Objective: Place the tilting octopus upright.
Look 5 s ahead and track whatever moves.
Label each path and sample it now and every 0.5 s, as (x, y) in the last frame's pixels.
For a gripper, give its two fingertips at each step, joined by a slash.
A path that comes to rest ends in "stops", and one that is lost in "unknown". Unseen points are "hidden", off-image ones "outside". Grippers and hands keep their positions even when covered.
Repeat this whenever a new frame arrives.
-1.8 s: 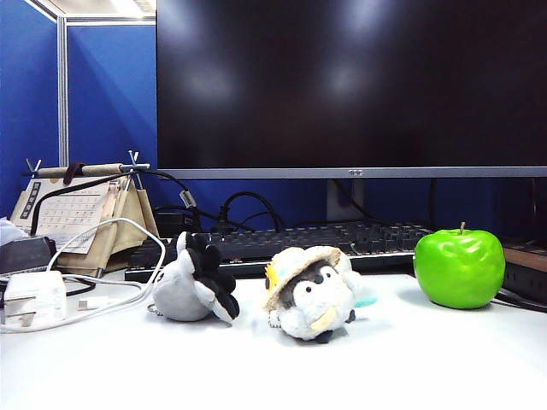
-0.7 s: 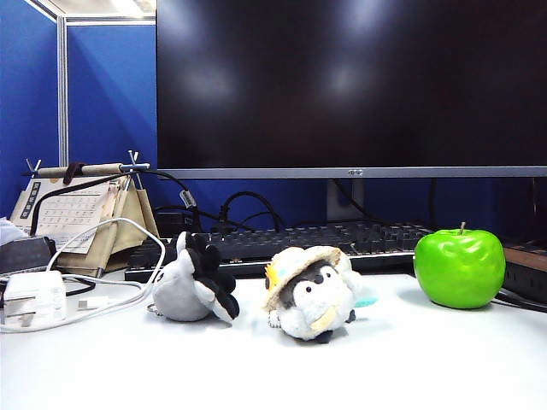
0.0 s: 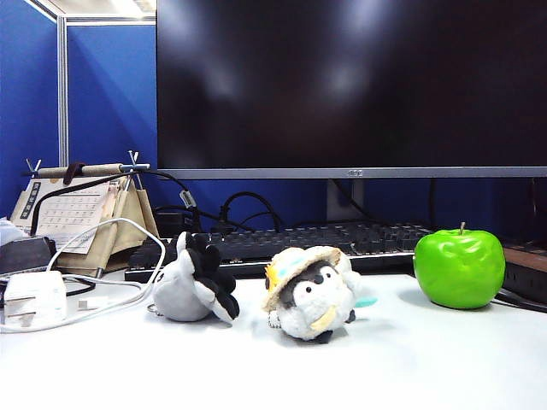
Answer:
grey and black octopus plush: (195, 280) (195, 280) (195, 280) (195, 280) (195, 280) (195, 280) (195, 280) (195, 280) (195, 282) (200, 284) (209, 284)
robot's left gripper: outside outside outside outside (43, 36)/(45, 36) (50, 34)/(51, 33) (49, 40)/(50, 39) (48, 46)/(49, 45) stops
robot's right gripper: outside outside outside (249, 45)/(250, 47) (299, 67)/(301, 67) (269, 96)/(278, 98) (206, 175)/(228, 179) (167, 216)/(205, 217) (167, 238)/(207, 237) (180, 257)/(219, 255) (194, 256)/(207, 255)

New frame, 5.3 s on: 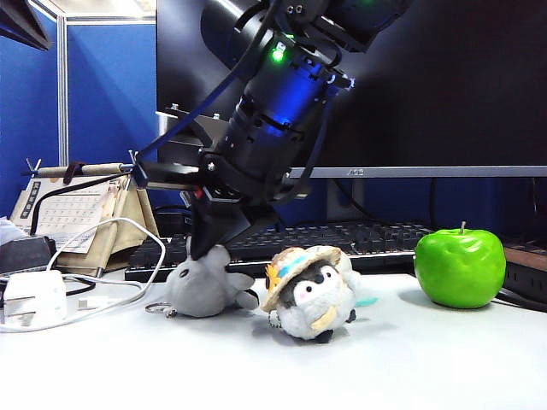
grey and black octopus plush: (209, 284) (146, 251) (80, 225) (54, 222) (74, 230) (95, 280) (97, 299) (99, 299) (128, 295) (147, 300) (147, 300)
robot's right gripper: (196, 256)/(200, 256) (139, 220)/(143, 221) (90, 188)/(94, 191) (58, 189)/(60, 194) (92, 193)/(94, 198) (107, 237)/(110, 241) (113, 274)/(116, 279) (118, 276)/(131, 292) (141, 267)/(157, 287) (152, 251)/(177, 286) (160, 149)/(177, 185)

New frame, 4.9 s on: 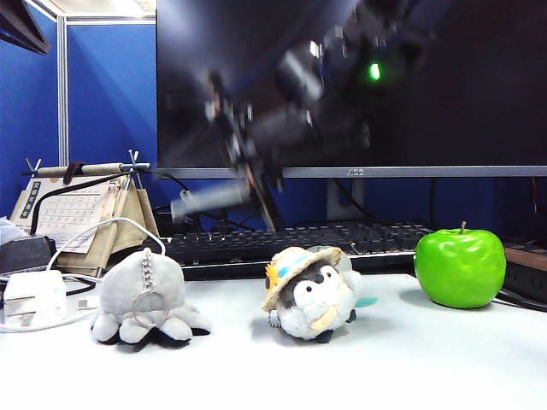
robot's left gripper: (46, 51)/(47, 51) (50, 49)/(52, 49) outside outside outside outside outside outside outside outside outside
robot's right gripper: (159, 178)/(177, 214) outside/(207, 11) outside outside outside outside outside outside outside outside outside

